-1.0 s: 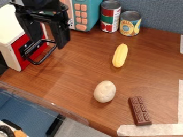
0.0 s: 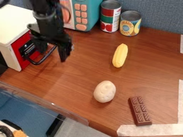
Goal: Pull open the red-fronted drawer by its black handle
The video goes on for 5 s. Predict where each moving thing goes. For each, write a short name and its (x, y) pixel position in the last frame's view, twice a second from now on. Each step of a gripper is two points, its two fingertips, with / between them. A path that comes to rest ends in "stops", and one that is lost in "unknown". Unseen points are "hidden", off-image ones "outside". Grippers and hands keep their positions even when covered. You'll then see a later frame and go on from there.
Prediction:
red-fronted wooden drawer: (17, 40) (17, 40) (17, 40) (18, 40) (21, 41) (25, 43) (31, 45) (38, 48) (43, 50) (45, 51) (45, 51)
black robot gripper: (43, 54)/(63, 61) (45, 54)/(63, 62) (48, 54)/(63, 62) (50, 55)/(62, 62) (54, 58)/(60, 61) (58, 58)/(63, 60) (64, 57)/(68, 59) (72, 58)/(77, 60) (77, 57)/(81, 59) (79, 59)/(84, 61) (72, 53)/(81, 55)

